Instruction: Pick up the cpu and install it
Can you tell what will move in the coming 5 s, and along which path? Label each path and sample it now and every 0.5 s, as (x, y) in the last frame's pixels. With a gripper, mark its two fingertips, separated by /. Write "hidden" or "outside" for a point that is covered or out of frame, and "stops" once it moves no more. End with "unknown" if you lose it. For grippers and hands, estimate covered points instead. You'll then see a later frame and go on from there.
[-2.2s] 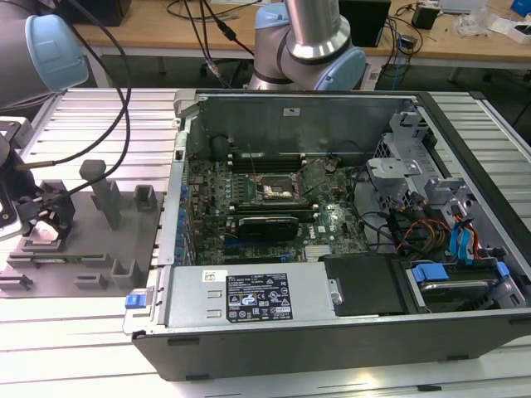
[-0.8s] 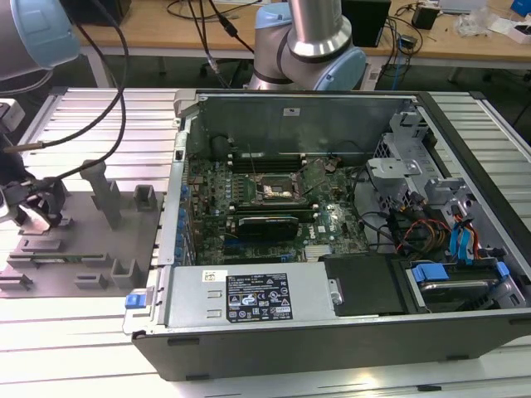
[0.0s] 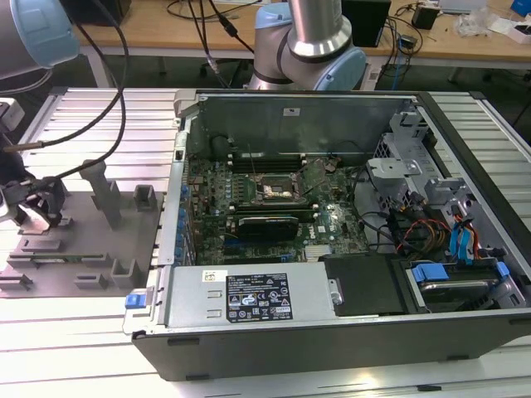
silver square CPU: (35, 223) (30, 219) (26, 214) (21, 209) (17, 203) (10, 195) (7, 191) hidden hidden hidden hidden
gripper: (55, 223)/(27, 223) (52, 219)/(23, 218) (49, 214)/(20, 214) (45, 209)/(15, 208) (42, 204)/(11, 203) (36, 196)/(4, 195) (32, 189)/outside (21, 173)/outside (15, 165)/outside (9, 156)/outside (3, 147)/outside

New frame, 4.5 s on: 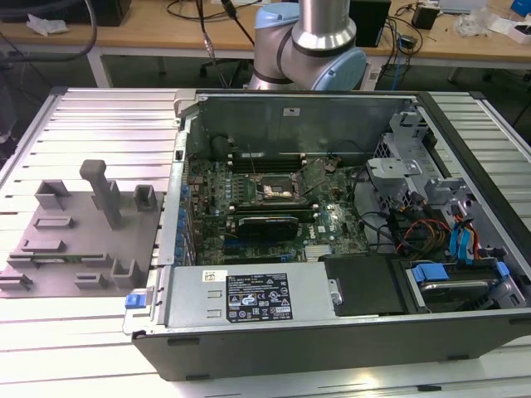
silver square CPU: hidden hidden hidden hidden hidden hidden hidden hidden (17, 124) (37, 124) (57, 124)
gripper: (9, 156)/outside (3, 147)/outside outside outside outside outside (12, 127)/outside (30, 127)/outside (49, 127)/(11, 126) (69, 127)/(30, 126) (88, 127)/(50, 126)

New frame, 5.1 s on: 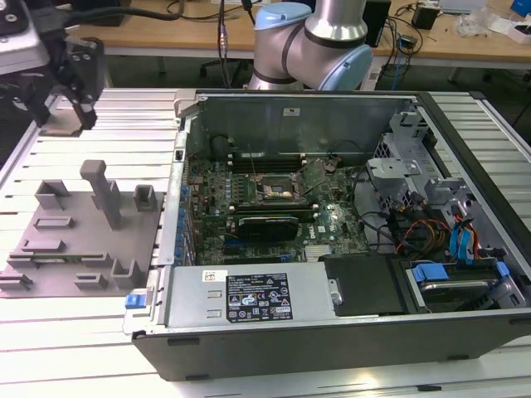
silver square CPU: (61, 124) (89, 124) (115, 123) (141, 123) (165, 122) (188, 122) (211, 122) (230, 122) (249, 123) (258, 124) (261, 128)
gripper: (93, 127)/(55, 126) (115, 127)/(77, 126) (141, 127)/(104, 126) (163, 127)/(125, 126) (186, 127)/(149, 126) (213, 127)/(176, 126) (236, 127)/(199, 126) (255, 127)/(219, 126) (272, 127)/(236, 126) (279, 127)/(243, 126) (279, 133)/(243, 131)

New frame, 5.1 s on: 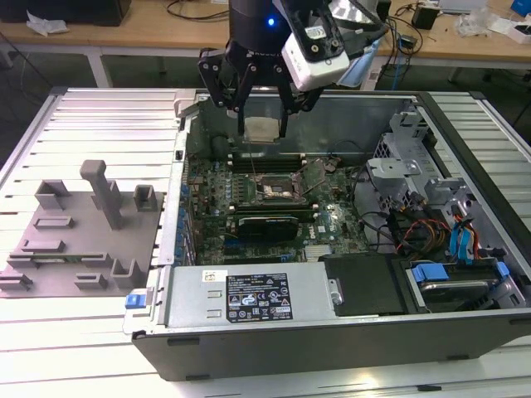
silver square CPU: (261, 130) (261, 137) (261, 142) (261, 148) (262, 151) (264, 154) (268, 157) (273, 161) (277, 163) (280, 165) (282, 167)
gripper: (278, 134)/(243, 132) (278, 141)/(243, 139) (277, 148)/(243, 146) (277, 152)/(244, 150) (278, 156)/(245, 154) (281, 158)/(248, 157) (284, 161)/(252, 160) (289, 165)/(257, 164) (292, 168)/(261, 166) (295, 170)/(264, 168) (297, 171)/(266, 169)

